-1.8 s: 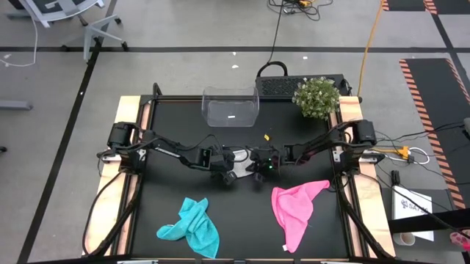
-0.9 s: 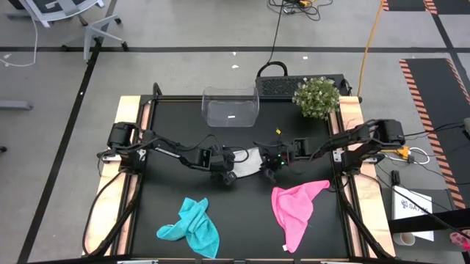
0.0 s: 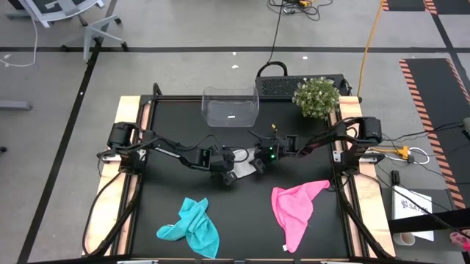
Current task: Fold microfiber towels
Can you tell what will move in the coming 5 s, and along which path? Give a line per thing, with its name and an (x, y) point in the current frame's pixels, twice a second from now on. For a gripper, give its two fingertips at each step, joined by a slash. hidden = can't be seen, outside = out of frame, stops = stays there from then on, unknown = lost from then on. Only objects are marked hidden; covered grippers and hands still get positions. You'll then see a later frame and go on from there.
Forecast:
white microfiber towel: (244, 163) (243, 164) (242, 164) (238, 137) (227, 110) (223, 99) (220, 96) (215, 99) (215, 100) (216, 103) (218, 107)
left gripper: (234, 169)/(234, 164) (230, 171)/(231, 162) (226, 171)/(227, 159) (216, 164)/(217, 154) (211, 168)/(212, 158) stops
right gripper: (250, 163)/(256, 153) (252, 162)/(256, 155) (254, 160)/(256, 157) (245, 136)/(245, 132) (232, 107)/(232, 104) (227, 95)/(228, 92) (223, 93)/(224, 90) (218, 96)/(219, 93) (217, 96)/(218, 93) (220, 101)/(221, 98) (223, 106)/(224, 103)

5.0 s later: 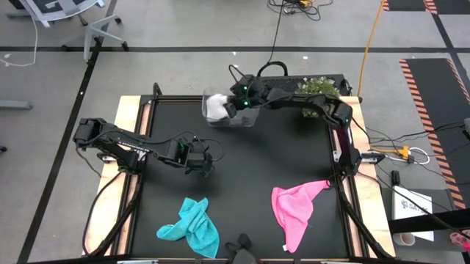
white microfiber towel: (218, 107) (223, 109) (225, 106) (225, 100) (224, 99) (223, 105) (229, 108) (235, 110) stops
left gripper: (210, 171)/(211, 161) (210, 171)/(211, 161) (210, 171)/(211, 161) (211, 171)/(211, 161) (211, 171)/(211, 161) (211, 171)/(211, 161) (211, 171)/(211, 161) (211, 171)/(212, 161) (210, 172)/(211, 161) (208, 172)/(210, 162) (199, 192)/(206, 183)
right gripper: (223, 106)/(224, 103) (231, 108)/(232, 105) (233, 105)/(234, 101) (230, 98)/(231, 95) (226, 96)/(227, 93) (228, 103)/(229, 100) (236, 109)/(236, 105) (243, 111)/(241, 104) (244, 112)/(242, 104) (244, 114)/(242, 105) (252, 117)/(250, 107)

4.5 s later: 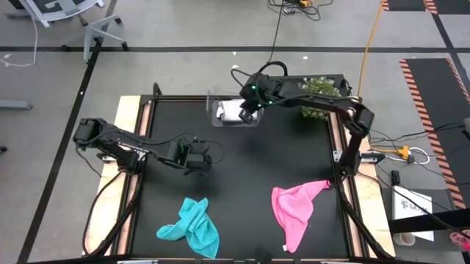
teal microfiber towel: (193, 227) (193, 227) (193, 227) (193, 227) (193, 227) (194, 229) (194, 229) (199, 213) (206, 174) (212, 141) (218, 153)
left gripper: (208, 172)/(210, 162) (199, 192)/(206, 183) (190, 212)/(201, 203) (181, 229)/(197, 219) (181, 228)/(196, 218) (184, 226)/(192, 220) (187, 225)/(191, 222) (194, 200)/(196, 197) (198, 164)/(199, 161) (199, 141)/(199, 138) (206, 147)/(206, 144)
right gripper: (244, 114)/(242, 105) (252, 117)/(250, 107) (261, 119)/(258, 110) (267, 122)/(264, 112) (267, 122)/(264, 112) (267, 122)/(264, 112) (267, 122)/(264, 112) (267, 122)/(264, 112) (266, 121)/(264, 112) (263, 125)/(261, 116) (257, 136)/(257, 127)

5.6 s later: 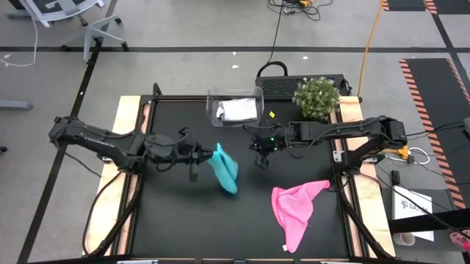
right gripper: (250, 148)/(251, 141) (246, 150)/(247, 144) (243, 152)/(244, 147) (240, 154)/(241, 149) (238, 160)/(239, 153) (235, 170)/(236, 159) (234, 169)/(234, 161) (233, 166)/(231, 161) (232, 164)/(229, 161) (225, 164)/(223, 161) (225, 161)/(223, 158)

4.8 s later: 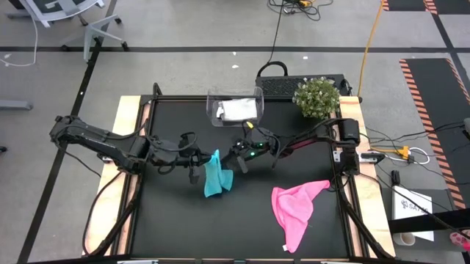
teal microfiber towel: (217, 175) (220, 171) (224, 166) (228, 162) (234, 157) (235, 159) (237, 169) (244, 185) (248, 192) (249, 190) (257, 192)
left gripper: (212, 158)/(212, 155) (212, 158)/(212, 155) (212, 158)/(212, 155) (212, 157)/(212, 154) (213, 155)/(213, 153) (213, 154)/(213, 152) (214, 164)/(214, 160) (211, 179)/(212, 176) (214, 183)/(217, 178) (231, 181)/(233, 174) (238, 185)/(240, 176)
right gripper: (221, 164)/(220, 161) (230, 157)/(229, 154) (240, 150)/(238, 148) (248, 145)/(246, 143) (249, 142)/(248, 140) (249, 146)/(248, 144) (248, 159)/(246, 157) (247, 173)/(245, 171) (248, 181)/(246, 179) (255, 181)/(253, 179) (268, 180)/(266, 178)

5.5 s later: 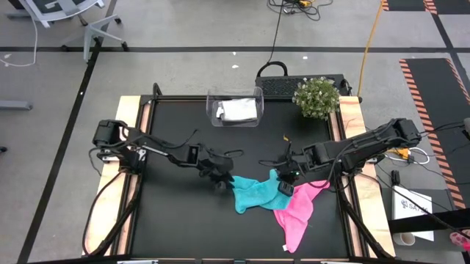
teal microfiber towel: (261, 193) (261, 193) (261, 193) (260, 190) (255, 179) (242, 140) (239, 128) (237, 124) (234, 123) (232, 146) (235, 161)
left gripper: (234, 188)/(235, 179) (235, 192)/(236, 182) (236, 192)/(237, 187) (234, 185)/(235, 182) (227, 167)/(228, 164) (213, 129)/(213, 127) (205, 119)/(205, 116) (200, 113)/(200, 111) (198, 114)/(197, 112) (197, 148)/(197, 145) (200, 172)/(201, 169)
right gripper: (278, 180)/(276, 177) (278, 180)/(276, 177) (278, 180)/(276, 177) (275, 178)/(274, 175) (270, 168)/(269, 165) (265, 128)/(265, 125) (268, 120)/(268, 117) (267, 117)/(267, 115) (264, 119)/(264, 117) (265, 152)/(265, 149) (267, 172)/(266, 169)

